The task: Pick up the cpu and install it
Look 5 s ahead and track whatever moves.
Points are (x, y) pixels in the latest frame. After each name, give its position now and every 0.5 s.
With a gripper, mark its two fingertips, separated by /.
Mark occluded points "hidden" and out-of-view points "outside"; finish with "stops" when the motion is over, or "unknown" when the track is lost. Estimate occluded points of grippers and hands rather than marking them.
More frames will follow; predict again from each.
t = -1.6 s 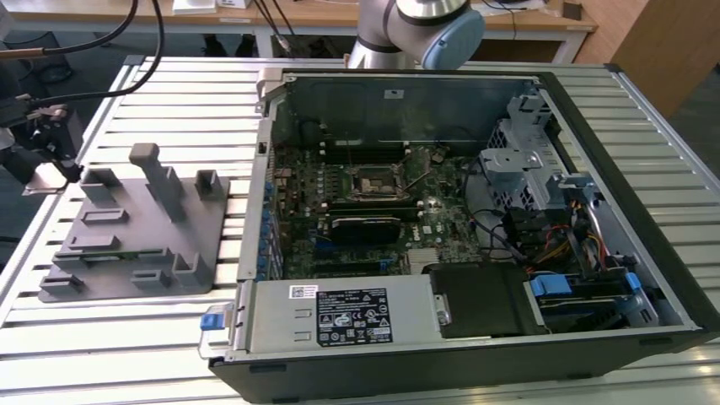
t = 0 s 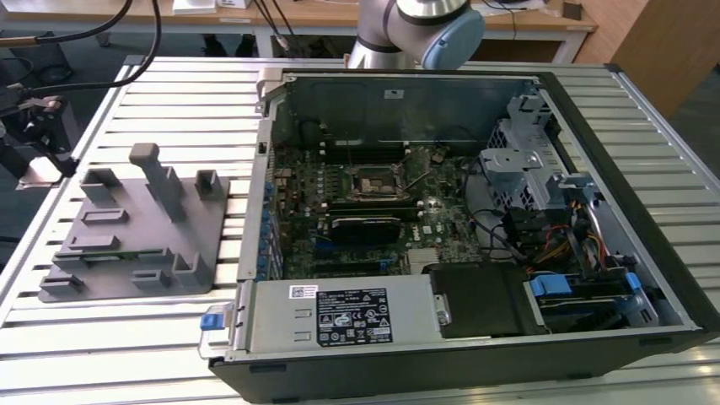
silver CPU chip: (39, 173) (37, 171) (36, 168) (34, 166) (32, 164) (30, 161) (27, 159) (25, 157) (23, 155) (21, 151) (19, 148)
gripper: (77, 194)/(38, 197) (76, 193)/(37, 195) (74, 191)/(35, 193) (73, 189)/(33, 191) (71, 186)/(31, 189) (69, 184)/(29, 186) (68, 182)/(27, 184) (66, 180)/(25, 182) (64, 178)/(24, 180) (63, 176)/(22, 179) (60, 173)/(19, 176)

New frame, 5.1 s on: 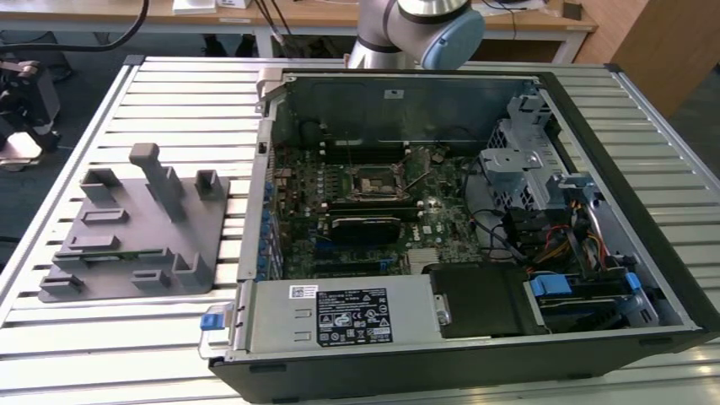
silver CPU chip: (18, 147) (16, 144) (13, 141) (11, 137) (9, 134) (6, 130) (5, 126) (4, 122) (3, 119) (2, 115) (1, 111)
gripper: (60, 173)/(19, 175) (58, 169)/(16, 172) (55, 166)/(13, 168) (53, 163)/(11, 165) (51, 159)/(8, 162) (49, 157)/(6, 159) (46, 153)/(3, 155) (44, 150)/outside (41, 147)/outside (38, 143)/outside (35, 138)/outside

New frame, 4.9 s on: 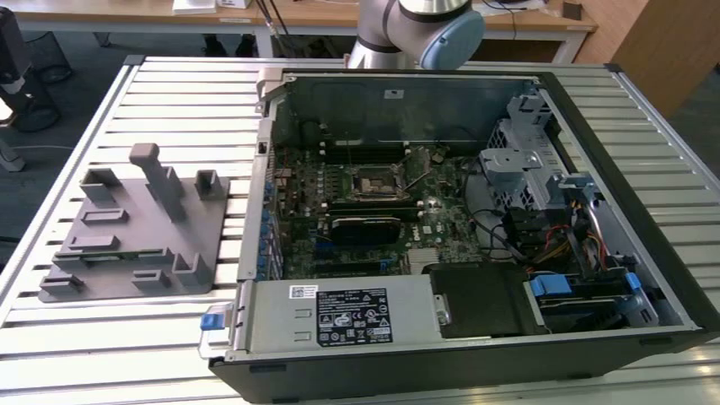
silver CPU chip: (1, 111) (2, 111) (3, 110) (4, 109) (4, 108) (9, 108) (15, 108) (21, 108) (27, 108) (33, 108) (41, 108)
gripper: (35, 139)/outside (34, 137)/outside (33, 137)/outside (37, 137)/outside (44, 136)/outside (51, 136)/(6, 138) (58, 136)/(13, 138) (64, 136)/(19, 138) (71, 135)/(26, 137) (78, 135)/(33, 137) (83, 135)/(38, 137)

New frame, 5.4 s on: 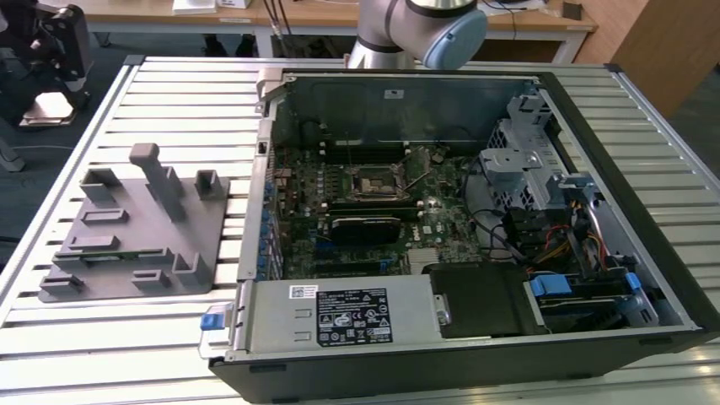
silver CPU chip: (48, 108) (58, 108) (65, 108) (70, 108) (75, 108) (80, 108) (85, 108) (89, 108) (94, 108) (98, 108) (102, 108)
gripper: (90, 135)/(46, 137) (100, 134)/(56, 136) (107, 134)/(62, 136) (111, 134)/(68, 136) (115, 134)/(71, 136) (119, 134)/(75, 136) (123, 133)/(79, 135) (127, 133)/(83, 135) (132, 133)/(89, 135) stops

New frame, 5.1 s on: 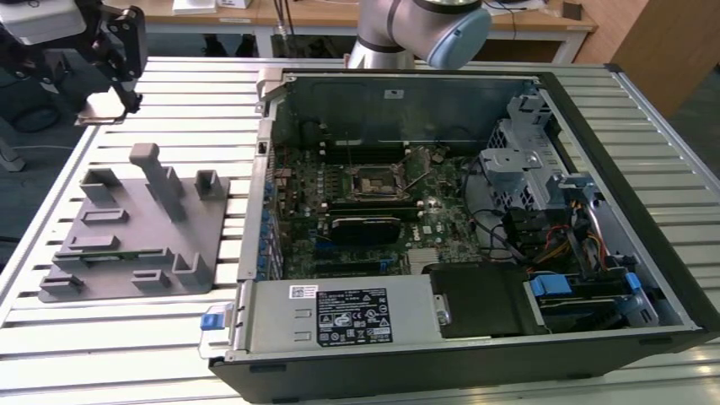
silver CPU chip: (102, 108) (107, 108) (114, 108) (123, 108) (132, 108) (142, 108) (152, 108) (158, 108) (167, 108) (180, 109) (193, 109)
gripper: (138, 133)/(95, 135) (142, 133)/(99, 135) (147, 133)/(104, 134) (153, 132)/(110, 134) (162, 132)/(119, 134) (176, 131)/(133, 133) (185, 131)/(142, 133) (190, 131)/(148, 133) (196, 131)/(154, 133) (204, 131)/(162, 133) (220, 131)/(178, 133)

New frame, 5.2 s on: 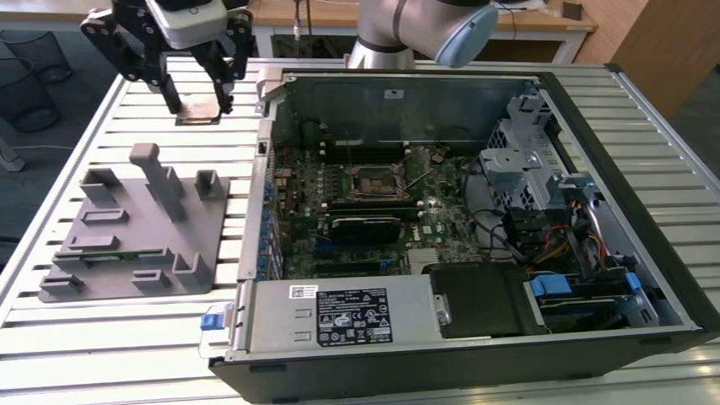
silver CPU chip: (198, 109) (221, 110) (243, 110) (265, 111) (281, 111) (295, 109) (315, 109) (331, 109) (349, 109) (365, 109) (376, 110)
gripper: (228, 131)/(187, 133) (249, 131)/(208, 133) (270, 131)/(230, 133) (290, 131)/(250, 133) (309, 131)/(269, 132) (316, 128)/(277, 130) (334, 127)/(296, 129) (351, 126)/(314, 128) (369, 126)/(331, 127) (384, 125)/(347, 127) (393, 125)/(356, 127)

